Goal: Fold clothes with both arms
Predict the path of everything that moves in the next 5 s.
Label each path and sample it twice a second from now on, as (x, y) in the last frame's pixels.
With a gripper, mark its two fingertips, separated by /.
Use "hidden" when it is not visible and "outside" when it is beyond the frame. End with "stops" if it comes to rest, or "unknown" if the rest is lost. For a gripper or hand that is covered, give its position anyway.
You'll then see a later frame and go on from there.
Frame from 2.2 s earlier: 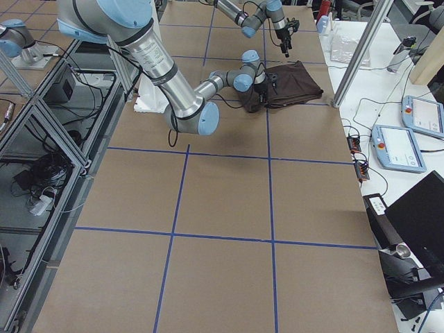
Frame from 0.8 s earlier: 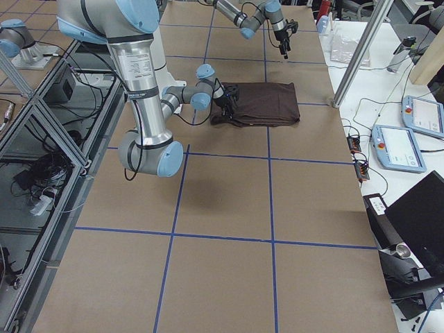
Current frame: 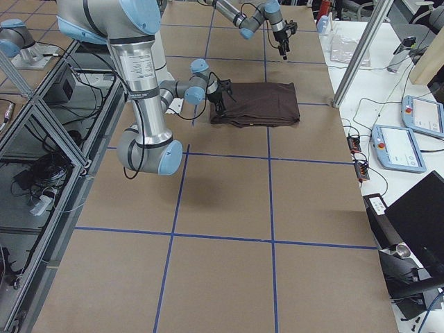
robot's left gripper: (288, 53)/(285, 60) (288, 53)/(285, 61) (288, 53)/(285, 61) (287, 54)/(285, 61) (285, 56)/(283, 63) (258, 67)/(257, 71) (228, 78)/(229, 79) (215, 82)/(217, 83) (212, 84)/(214, 85) (211, 84)/(213, 85) (209, 85)/(210, 87)
robot's right gripper: (224, 109)/(225, 118) (224, 114)/(224, 114) (225, 117)/(225, 117) (221, 123)/(221, 123) (225, 108)/(224, 118) (231, 99)/(230, 113) (236, 98)/(234, 113) stops

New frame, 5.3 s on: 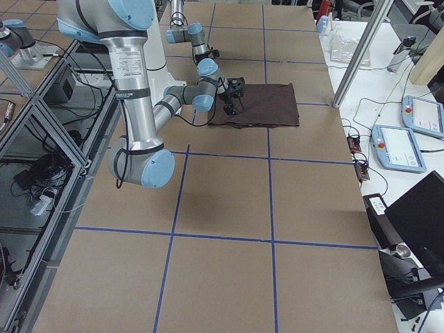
robot's right gripper: (237, 99)/(235, 114) (237, 99)/(235, 114) (237, 99)/(235, 114) (237, 100)/(235, 115) (236, 100)/(235, 115) (237, 100)/(235, 115) (234, 97)/(227, 109) (222, 104)/(214, 112) (219, 111)/(211, 118) stops

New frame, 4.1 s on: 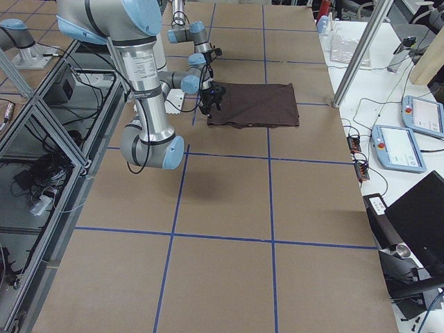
dark brown garment: (253, 105) (253, 105) (253, 105) (254, 105) (254, 105) (247, 102) (238, 98) (229, 94) (231, 99) (234, 99) (235, 100)
robot's left gripper: (212, 86)/(212, 86) (212, 86)/(212, 86) (212, 85)/(212, 85) (212, 85)/(212, 85) (212, 85)/(212, 85) (212, 85)/(212, 85) (208, 73)/(208, 73) (201, 50)/(201, 50) (207, 56)/(207, 56) (227, 62)/(227, 62) (240, 67)/(240, 67)
robot's right gripper: (219, 111)/(211, 118) (220, 113)/(212, 120) (220, 113)/(212, 120) (220, 114)/(213, 120) (219, 116)/(216, 118) (219, 113)/(219, 114) (218, 99)/(218, 99) (203, 86)/(203, 86) (212, 89)/(212, 89) (233, 95)/(232, 95) (240, 101)/(240, 102)

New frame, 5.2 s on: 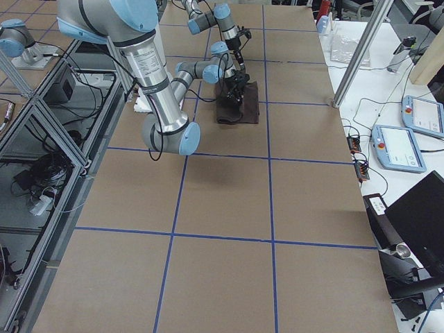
robot's left gripper: (243, 69)/(243, 70) (249, 77)/(249, 77) (249, 79)/(250, 79) (248, 73)/(248, 78) (248, 68)/(248, 74) (248, 68)/(248, 74) (248, 68)/(247, 74) (247, 70)/(247, 76) (248, 76)/(248, 83) (248, 79)/(248, 86) (255, 77)/(256, 84)
robot's right gripper: (242, 103)/(241, 103) (242, 104)/(242, 104) (242, 106)/(242, 106) (246, 101)/(242, 106) (238, 90)/(233, 101) (241, 97)/(238, 107) (255, 110)/(254, 119) (266, 120)/(265, 128) (271, 108)/(270, 119) stops

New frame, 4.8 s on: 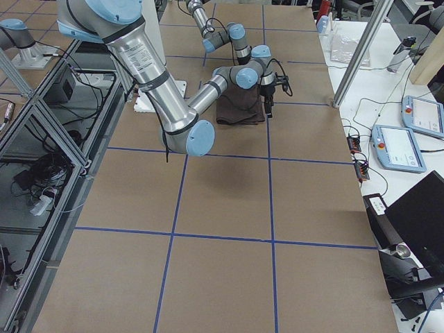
robot's left gripper: (250, 78)/(251, 86) (259, 76)/(260, 84) (265, 73)/(265, 81) (264, 71)/(264, 78) (252, 49)/(249, 55) (244, 16)/(239, 23) (241, 3)/(239, 9) outside/(229, 3) stops
robot's right gripper: (271, 107)/(270, 117) (271, 107)/(270, 118) (271, 107)/(270, 118) (264, 105)/(263, 117) (258, 128)/(260, 143) (238, 179)/(241, 199) (209, 207)/(207, 230) (208, 205)/(206, 228) (211, 204)/(209, 227) stops

